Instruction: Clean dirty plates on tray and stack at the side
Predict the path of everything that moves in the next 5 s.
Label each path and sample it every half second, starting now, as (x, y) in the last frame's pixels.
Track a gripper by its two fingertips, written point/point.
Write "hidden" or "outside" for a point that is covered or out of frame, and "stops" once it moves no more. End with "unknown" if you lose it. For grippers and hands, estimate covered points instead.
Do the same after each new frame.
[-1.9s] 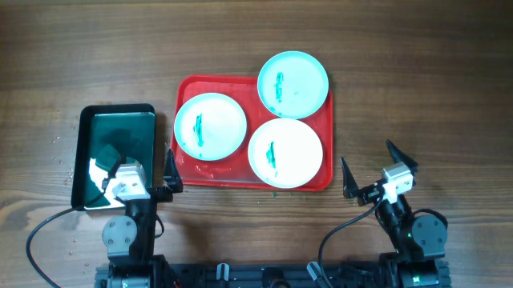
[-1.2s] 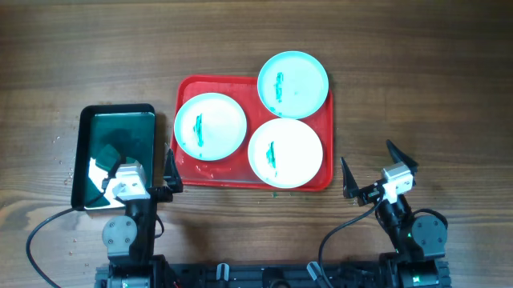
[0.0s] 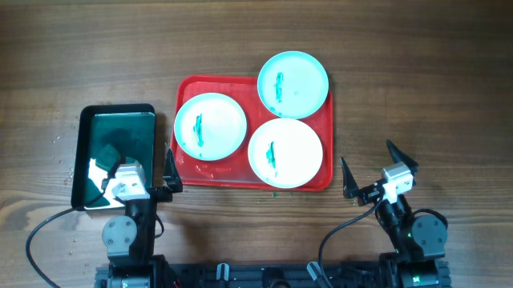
robot's left gripper: (125, 156)/(167, 151) (125, 156)/(167, 151) (115, 151)/(160, 146) (103, 102)/(152, 99) (146, 75)/(183, 67) (160, 91)/(193, 81) (126, 101)/(156, 77) (121, 119)/(148, 95) (124, 129)/(149, 106) (127, 138)/(151, 117) (124, 154)/(145, 133)
robot's right gripper: (343, 158)/(386, 142) (344, 156)/(387, 141) (344, 141)/(388, 122) (320, 69)/(355, 44) (306, 59)/(334, 49) (290, 77)/(321, 73) (238, 101)/(271, 91) (243, 97)/(264, 92) (236, 96)/(252, 91) (241, 120)/(252, 116) (242, 122)/(242, 122)

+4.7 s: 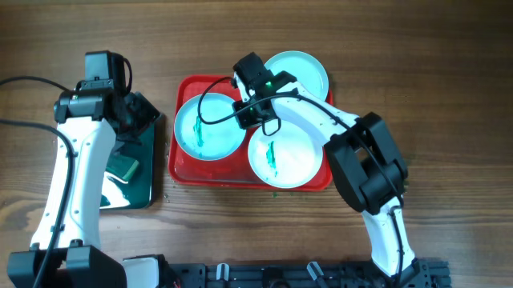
green sponge: (117, 163) (117, 163) (117, 163) (117, 163) (119, 165) (126, 151) (172, 136) (203, 130) (208, 138) (207, 139) (204, 131)
robot's left gripper: (125, 139)/(149, 118) (123, 158)/(143, 138) (111, 159)/(120, 147) (113, 167)/(119, 158) (119, 165)/(122, 161) (119, 144)/(120, 144) (179, 118)/(179, 118) (207, 125)/(207, 125) (214, 136)/(214, 136) (207, 138)/(207, 138) (201, 116)/(201, 116)
robot's right gripper: (241, 122)/(248, 119) (242, 122)/(242, 122) (242, 122)/(242, 122) (241, 122)/(242, 122) (241, 122)/(242, 122) (238, 126)/(238, 126) (252, 125)/(253, 125) (253, 124)/(253, 124) (252, 121)/(252, 121) (247, 121)/(248, 121) (248, 120)/(248, 120)

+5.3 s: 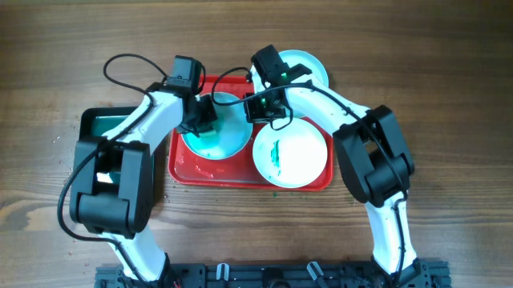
light blue plate: (216, 126) (216, 127) (214, 130) (213, 131) (212, 129) (213, 128) (221, 111) (231, 95) (229, 96) (251, 102) (350, 67)
green sponge: (204, 128) (227, 127) (223, 135) (222, 134) (194, 121) (160, 112) (128, 115) (121, 115) (122, 116) (139, 119) (169, 116)
robot's left gripper: (210, 125)/(210, 125) (229, 126)/(229, 126) (191, 127)/(191, 127) (230, 133)/(230, 133) (188, 128)/(188, 128) (145, 100)/(145, 100) (114, 106)/(114, 106) (111, 106)/(111, 106) (111, 107)/(111, 106) (129, 109)/(129, 109) (165, 103)/(165, 102)
robot's right gripper: (250, 119)/(250, 119) (248, 120)/(248, 120) (242, 122)/(243, 122) (244, 122)/(244, 122) (242, 122)/(242, 122) (246, 124)/(246, 124) (255, 94)/(255, 94) (255, 83)/(255, 83) (254, 83)/(254, 83) (279, 80)/(280, 80) (406, 85)/(406, 85)

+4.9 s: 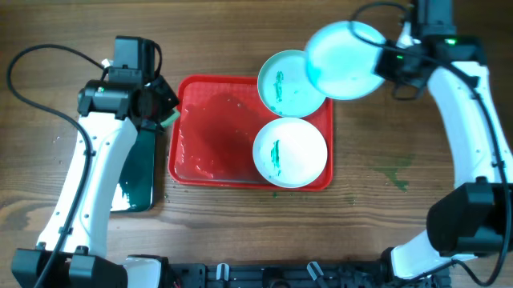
light blue plate: (346, 61) (363, 94) (377, 121) stops
white plate: (290, 153) (290, 153) (290, 153) (290, 153) (290, 153) (278, 151) (248, 147) (224, 142) (222, 136) stops
green sponge: (168, 117) (173, 114) (177, 111) (179, 109) (180, 107) (180, 107) (180, 110) (183, 116) (196, 136) (208, 144) (212, 147)
robot's left gripper: (161, 104)/(161, 104) (169, 101)/(169, 101) (169, 97)/(169, 97) (170, 92)/(170, 92) (172, 93)/(172, 93) (172, 93)/(172, 93) (172, 96)/(172, 96) (176, 103)/(176, 103) (198, 128)/(198, 128) (208, 136)/(208, 136) (199, 134)/(199, 134)
robot's right gripper: (390, 72)/(390, 72) (412, 130)/(412, 130) (391, 146)/(405, 157) (333, 132)/(352, 138) (310, 149)/(331, 148) (318, 153)/(318, 153) (272, 131)/(272, 131) (255, 138)/(255, 138) (254, 131)/(254, 131) stops

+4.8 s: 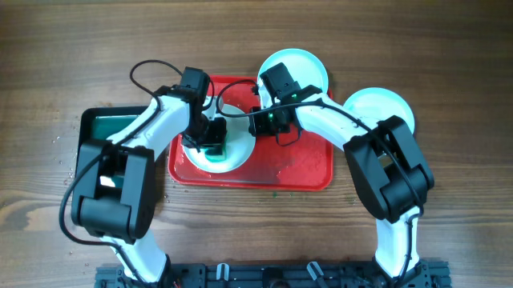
white plate: (219, 138) (218, 138) (216, 138) (216, 137) (222, 135) (248, 128) (248, 120) (240, 111) (231, 122) (222, 133) (215, 139)
green sponge: (215, 149) (208, 145) (201, 141) (204, 136) (205, 124) (180, 89) (184, 94) (181, 98) (175, 99) (169, 100) (171, 106)
robot's left gripper: (220, 145)/(220, 145) (196, 139)/(196, 139) (210, 128)/(210, 128) (238, 147)/(238, 147) (196, 122)/(196, 122) (172, 78)/(172, 78) (178, 83)/(178, 83) (175, 89)/(175, 88) (157, 91)/(157, 91) stops
robot's right gripper: (251, 131)/(251, 131) (249, 132)/(249, 132) (250, 131)/(250, 131) (250, 132)/(250, 132) (249, 131)/(250, 131) (284, 118)/(284, 117) (279, 113)/(280, 113) (269, 105)/(269, 105) (257, 137)/(258, 137) (239, 132)/(252, 125) (246, 127)/(246, 127)

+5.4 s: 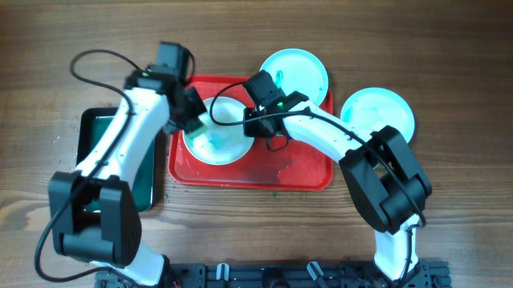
white plate: (219, 130) (222, 130) (222, 130) (220, 127) (220, 128) (216, 131) (232, 137) (267, 101) (258, 105) (340, 94) (370, 115)
green sponge: (196, 126) (210, 144) (219, 148) (211, 140) (208, 125) (189, 100) (182, 90) (184, 92) (184, 98) stops
robot's left gripper: (191, 119)/(192, 119) (211, 136)/(211, 136) (215, 135)/(215, 135) (227, 133)/(227, 133) (199, 124)/(199, 124) (184, 85)/(184, 85) (179, 86)/(179, 86) (179, 84)/(179, 84) (179, 89)/(179, 89) stops
robot's right gripper: (254, 128)/(254, 128) (255, 126)/(256, 126) (256, 124)/(256, 124) (257, 123)/(257, 123) (256, 124)/(257, 124) (249, 129)/(256, 129) (269, 128)/(269, 128) (291, 94)/(291, 94) (282, 99)/(283, 99) (381, 98)/(381, 98) (412, 124)/(423, 133)

